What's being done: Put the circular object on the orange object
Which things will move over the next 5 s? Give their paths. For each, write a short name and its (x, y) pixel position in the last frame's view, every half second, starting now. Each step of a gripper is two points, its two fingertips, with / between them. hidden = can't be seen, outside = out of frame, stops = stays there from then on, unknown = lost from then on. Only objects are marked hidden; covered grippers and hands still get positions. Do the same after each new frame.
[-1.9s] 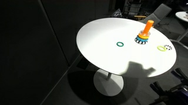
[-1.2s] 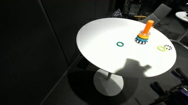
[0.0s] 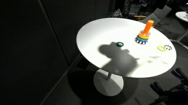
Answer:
gripper: (161, 9)/(145, 13) (146, 14)/(133, 17) (140, 18)/(128, 20) (139, 18)/(127, 20) (140, 19)/(128, 20) (135, 26)/(124, 28) (133, 32)/(123, 34) (132, 35)/(122, 37) (129, 39)/(120, 41) (129, 41)/(120, 43) (128, 42)/(119, 44)

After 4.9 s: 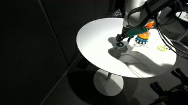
gripper: (128, 42)/(119, 44) (127, 42)/(118, 45) (127, 43)/(118, 45) (125, 44)/(118, 46) (124, 43)/(118, 45) (120, 39)/(120, 39) (123, 37)/(117, 38) (125, 37)/(116, 39) (125, 40)/(116, 42) (125, 41)/(116, 43) (124, 42)/(117, 44)

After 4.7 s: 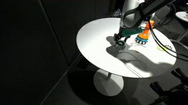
dark green ring: (121, 43) (120, 43) (122, 43) (122, 42) (124, 37) (127, 31) (130, 25) (134, 19) (138, 17) (143, 17) (148, 18)
gripper: (125, 42)/(116, 43) (124, 42)/(117, 44) (122, 43)/(119, 44) (121, 43)/(119, 43) (121, 38)/(119, 38) (123, 32)/(122, 32) (128, 25)/(126, 26) (132, 19)/(130, 19) (136, 15)/(134, 15) (141, 17)/(139, 17) (145, 19)/(143, 19)

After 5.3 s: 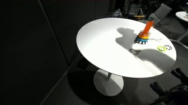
dark green ring: (150, 19) (151, 20) (152, 21) (152, 21) (152, 21) (151, 20) (150, 20) (152, 21) (150, 21) (148, 23) (146, 27)
gripper: (147, 19)/(145, 20) (149, 21)/(147, 21) (150, 21)/(148, 21) (149, 21)/(148, 22) (149, 21)/(147, 22) (148, 21)/(146, 21) (147, 20)/(145, 20) (150, 20)/(143, 21) (152, 20)/(141, 21) (151, 20)/(140, 21) (149, 21)/(138, 22)

